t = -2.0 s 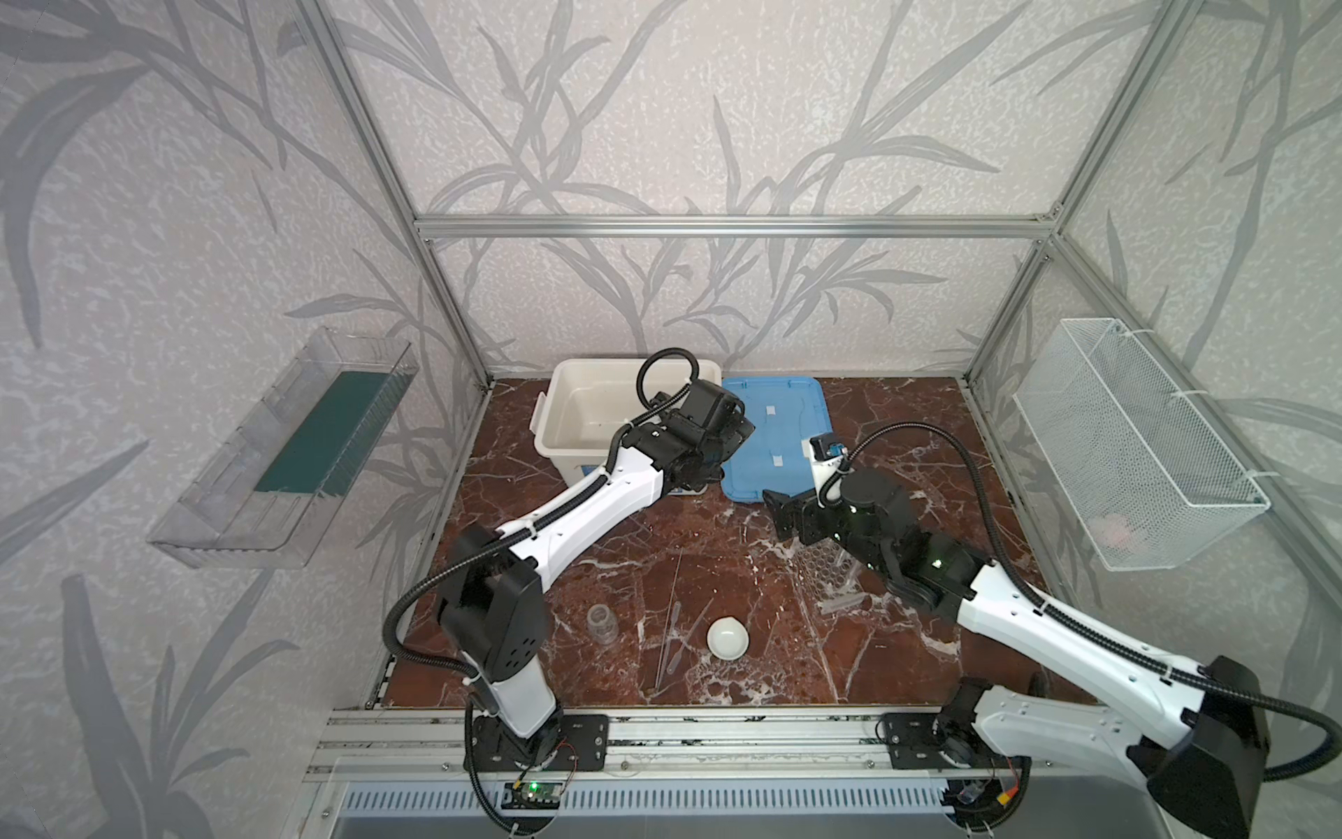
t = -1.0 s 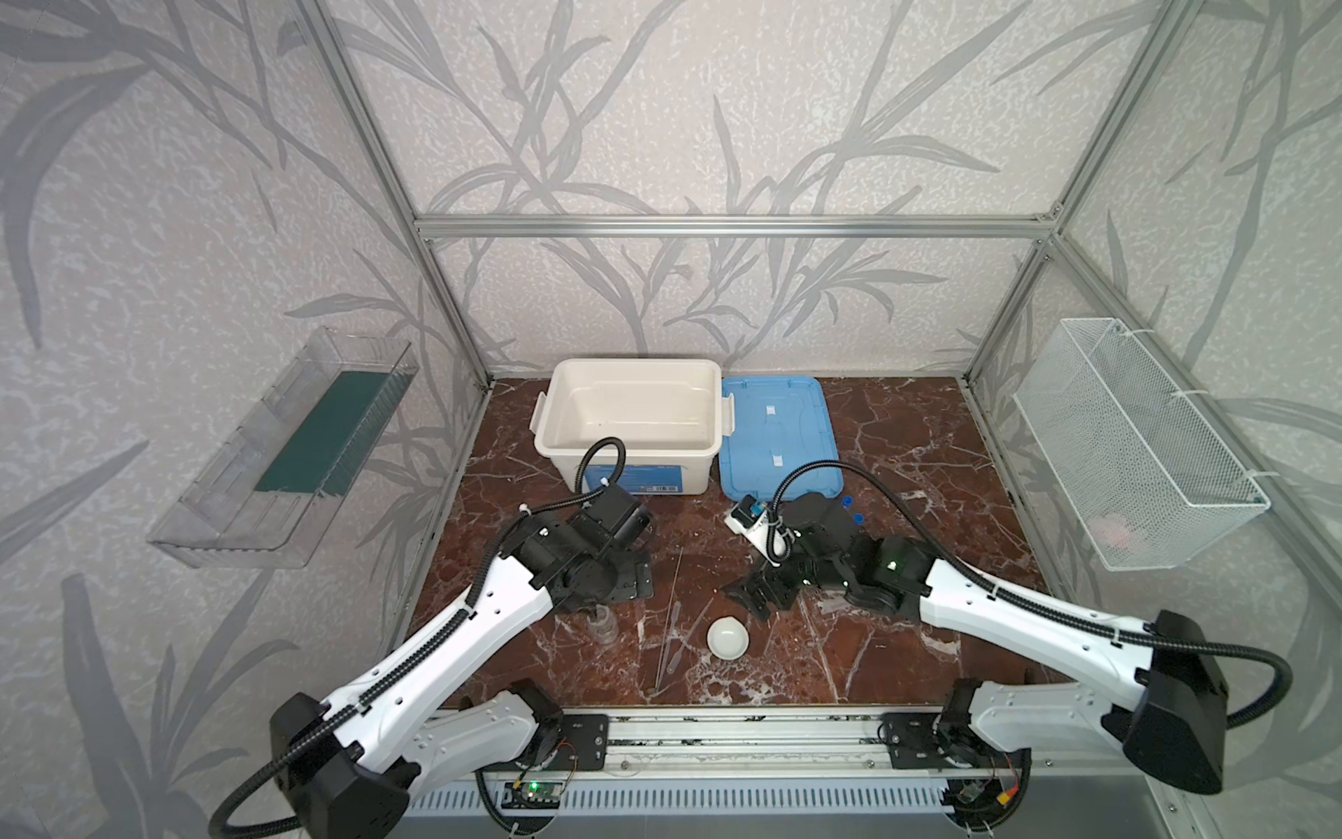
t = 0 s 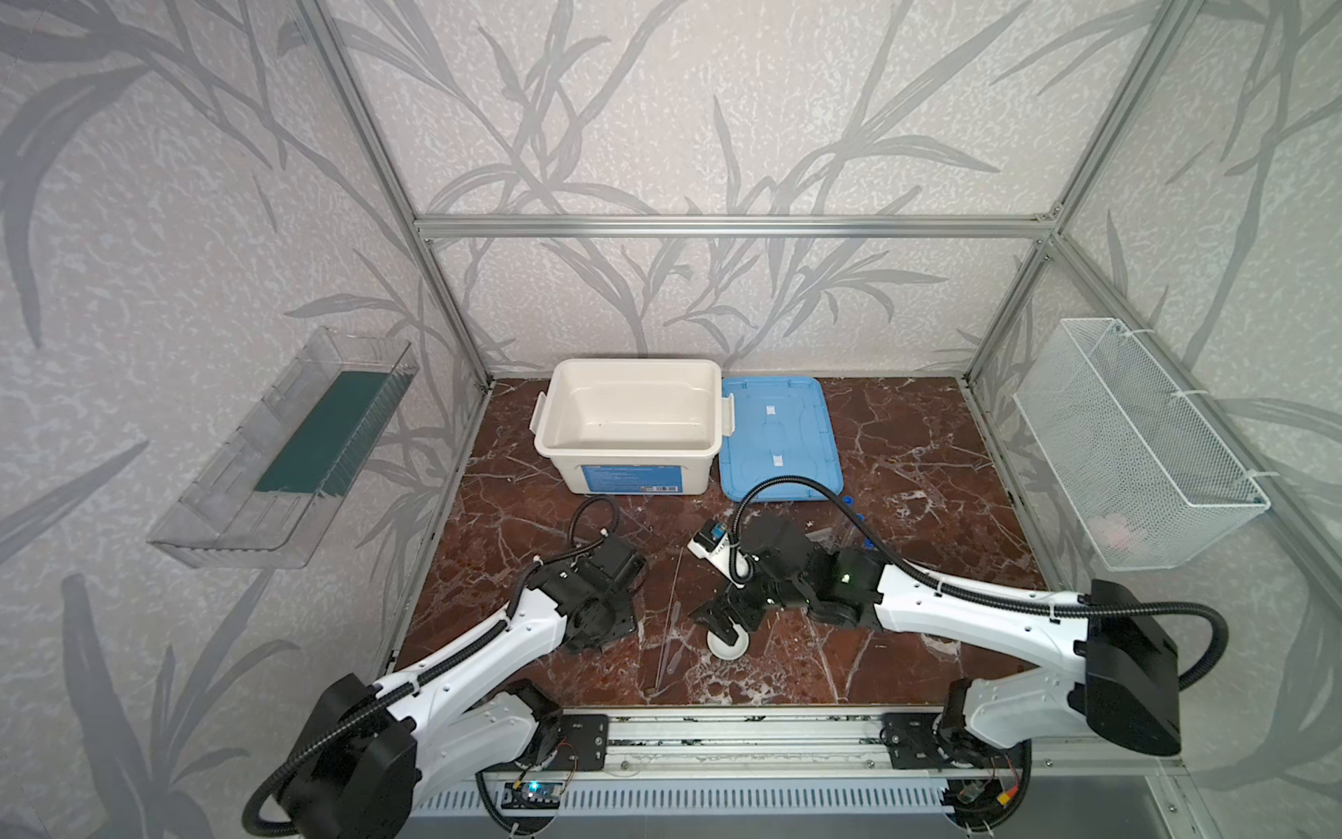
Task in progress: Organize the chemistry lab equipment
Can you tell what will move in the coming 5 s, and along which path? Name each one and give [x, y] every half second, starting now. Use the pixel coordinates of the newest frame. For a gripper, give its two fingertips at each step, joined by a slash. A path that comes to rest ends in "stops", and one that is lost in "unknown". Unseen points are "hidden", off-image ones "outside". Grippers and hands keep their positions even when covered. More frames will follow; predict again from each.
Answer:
robot's left gripper: [589, 634]/[624, 622] [591, 631]/[620, 621] [597, 617]/[622, 608] [614, 477]/[640, 469] [619, 391]/[641, 384] [622, 431]/[642, 425] [629, 451]/[650, 445] [635, 442]/[656, 436] [630, 422]/[650, 416] [626, 437]/[645, 432] [625, 441]/[648, 435]
robot's right gripper: [691, 619]/[721, 570] [688, 626]/[717, 575] [684, 617]/[715, 567] [701, 515]/[745, 482] [690, 443]/[734, 426] [673, 452]/[715, 438] stops

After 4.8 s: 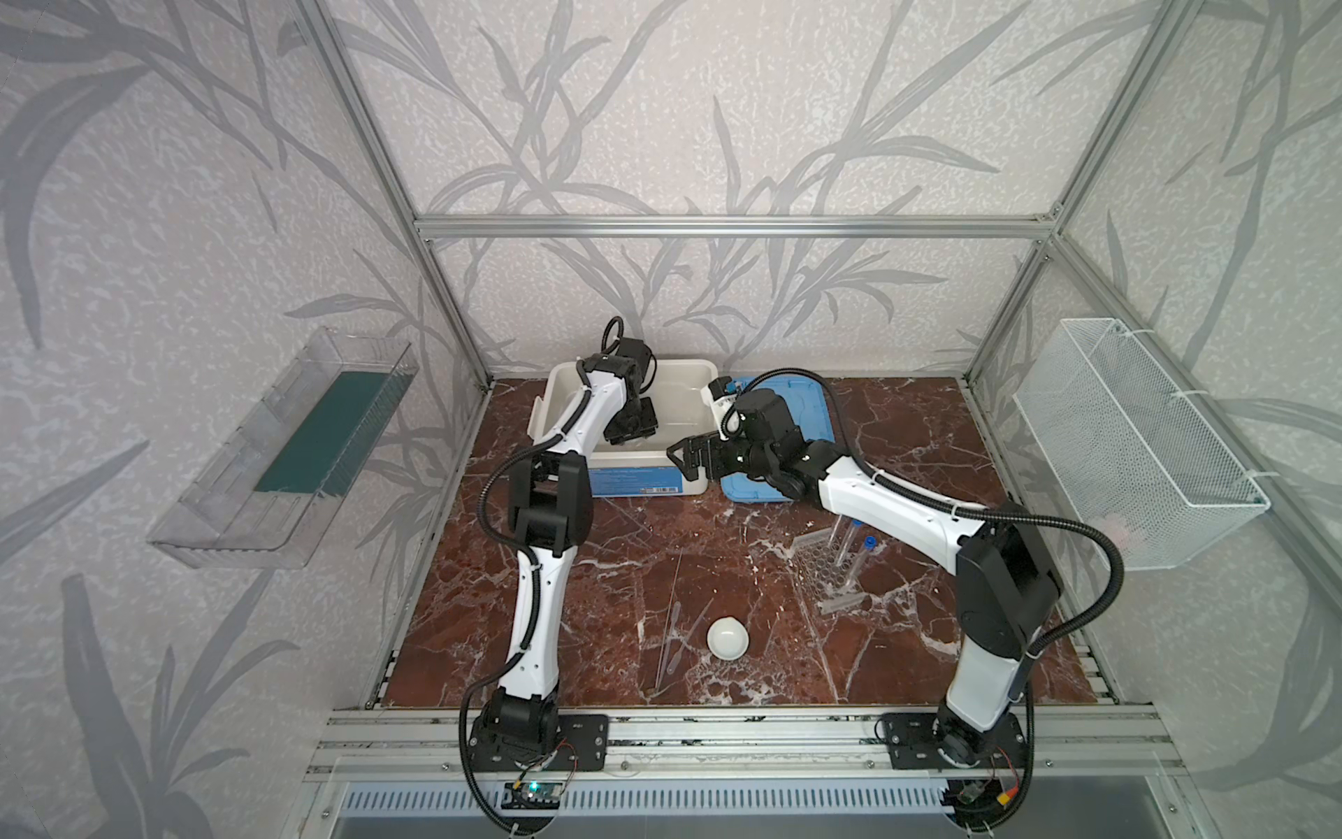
robot's left gripper: [626, 441]/[646, 436] [623, 444]/[650, 437] [615, 442]/[653, 432] [603, 407]/[650, 392] [605, 395]/[659, 383] [659, 521]/[717, 527] [696, 624]/[750, 629] [700, 641]/[753, 647] stops
robot's right gripper: [669, 451]/[711, 440] [669, 451]/[711, 440] [670, 451]/[712, 441] [683, 454]/[726, 442] [727, 487]/[771, 461] [786, 573]/[823, 535] [781, 609]/[813, 564] [792, 613]/[829, 571] stops

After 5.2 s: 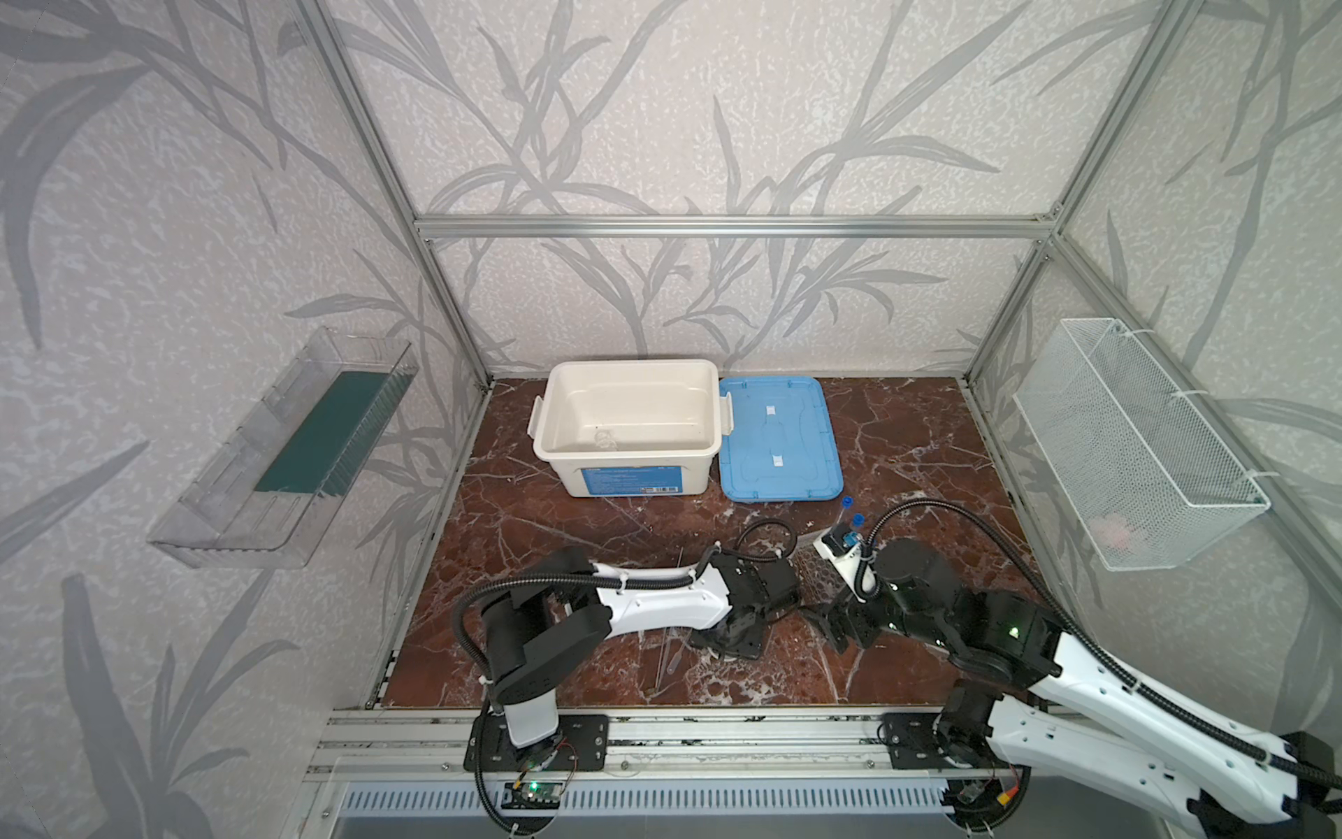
robot's left gripper: [710, 641]/[744, 649] [707, 629]/[742, 638] [680, 526]/[719, 528] [602, 424]/[639, 419] [576, 419]/[608, 413] [585, 442]/[615, 438] [589, 458]/[619, 454] [592, 467]/[621, 463] [593, 478]/[623, 473] [585, 468]/[625, 460] [570, 414]/[622, 401]
robot's right gripper: [802, 608]/[839, 569] [800, 603]/[838, 564] [775, 579]/[811, 537] [695, 488]/[736, 455] [649, 456]/[689, 432] [638, 451]/[678, 430] [639, 452]/[679, 432] [646, 457]/[686, 439] [653, 460]/[692, 444] [654, 457]/[694, 441] [674, 445]/[715, 422]

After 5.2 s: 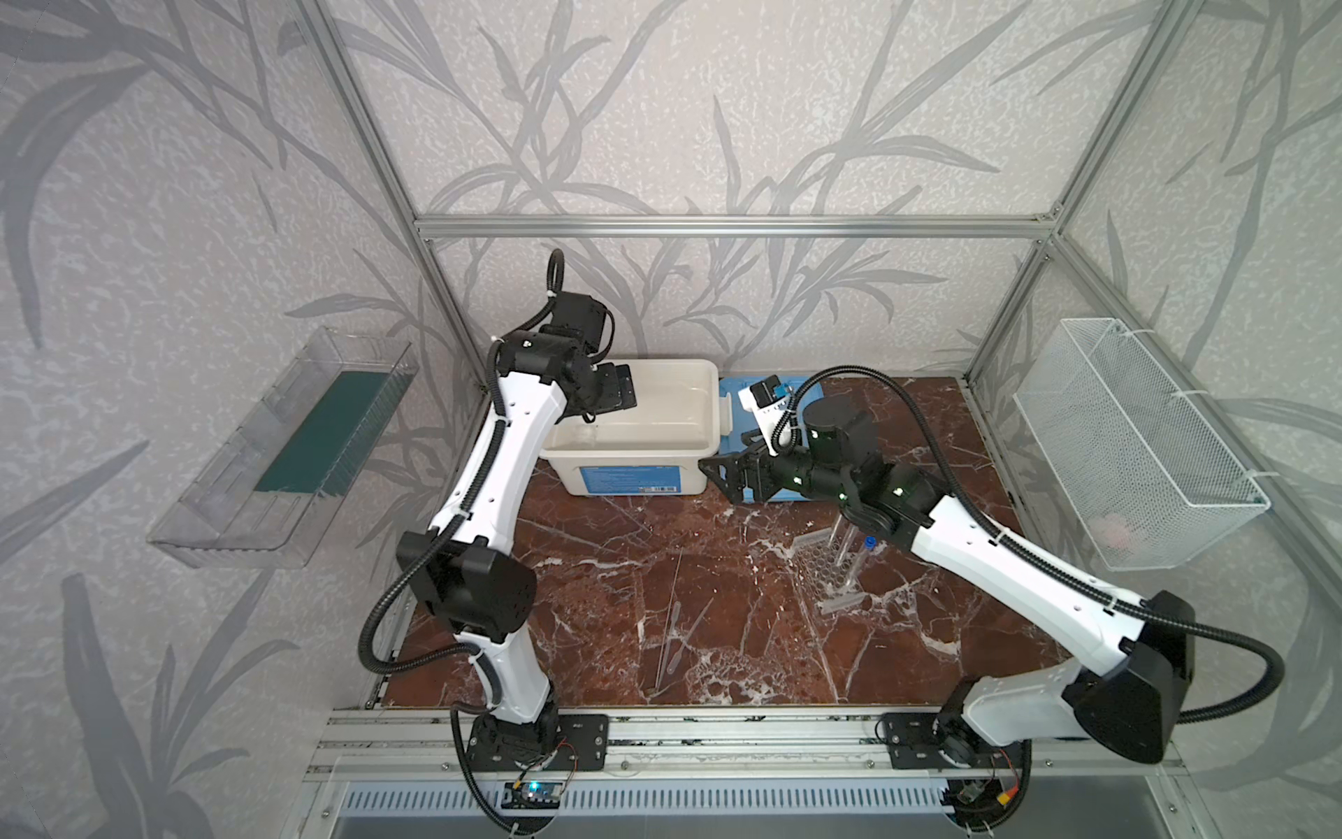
robot's left gripper: [570, 410]/[625, 398] [608, 497]/[667, 497] [661, 568]/[692, 566] [665, 588]/[687, 587] [661, 588]/[677, 588] [658, 585]/[670, 585] [665, 576]/[666, 576] [666, 567]/[667, 567] [650, 586]/[665, 588] [652, 611]/[663, 612] [659, 610]/[660, 610]
robot's right gripper: [701, 463]/[741, 439] [739, 556]/[774, 523] [741, 579]/[774, 548] [738, 586]/[771, 554] stops

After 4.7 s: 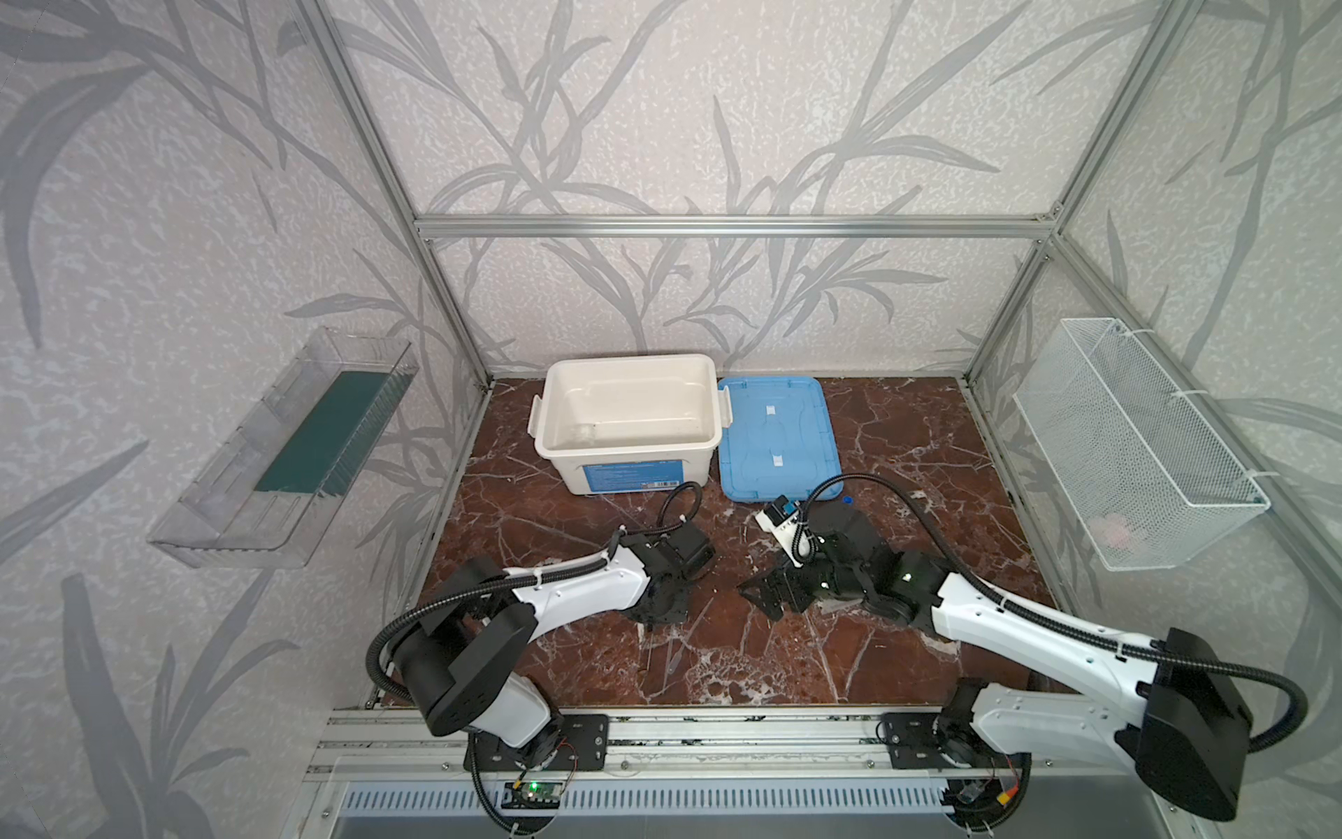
thin glass rod: [673, 602] [669, 596] [666, 534] [667, 425] [657, 382] [653, 409] hidden hidden hidden hidden hidden
robot's left gripper: [655, 611]/[663, 612] [654, 610]/[655, 610] [658, 556]/[659, 556] [638, 446]/[639, 447] [644, 403]/[644, 403] [641, 419]/[641, 420] [635, 435]/[635, 436] [635, 445]/[635, 446] [633, 455]/[633, 455] stops
robot's right gripper: [739, 591]/[774, 560] [739, 592]/[774, 561] [749, 573]/[782, 542] [749, 493]/[783, 462] [730, 453]/[761, 429] [709, 413]/[743, 391] [705, 428]/[740, 407] [699, 428]/[733, 409] stops

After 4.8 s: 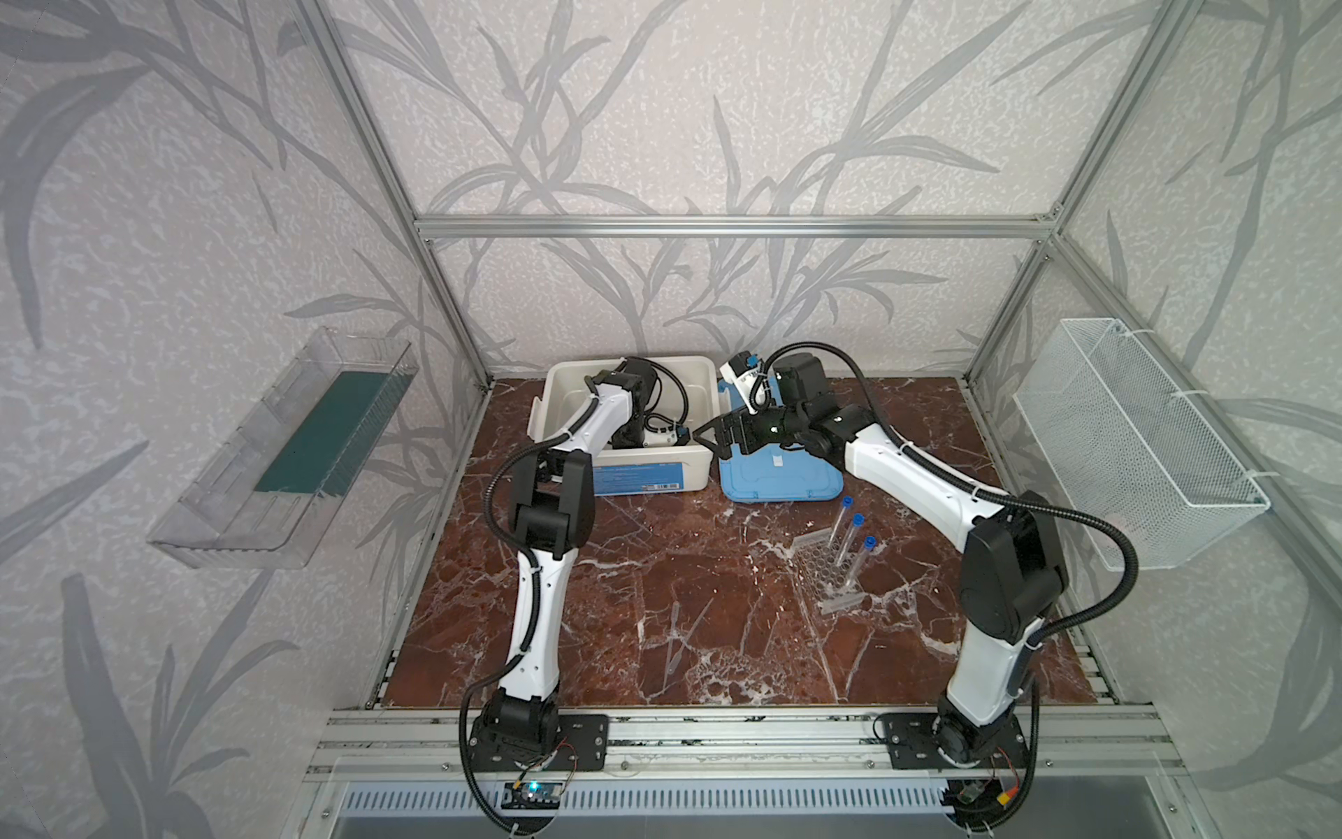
clear plastic pipette: [671, 640] [671, 640] [671, 640] [671, 640] [671, 640] [671, 640] [671, 640] [671, 640] [671, 640] [671, 634] [673, 606]
robot's left gripper: [635, 462]/[635, 464] [633, 447]/[635, 461] [629, 427]/[635, 453] [622, 388]/[634, 427] [608, 348]/[653, 384] [626, 431]/[676, 434] [645, 570]/[694, 564] [654, 609]/[682, 604] [666, 612]/[679, 611] [668, 611]/[673, 610] [672, 567]/[678, 567]
robot's right gripper: [695, 435]/[729, 419] [696, 438]/[730, 422] [702, 436]/[737, 419] [713, 430]/[750, 411] [740, 456]/[777, 433] [734, 551]/[769, 516] [724, 605]/[756, 563] [728, 608]/[764, 569] [732, 608]/[769, 569] [733, 608]/[771, 570] [729, 598]/[766, 561]

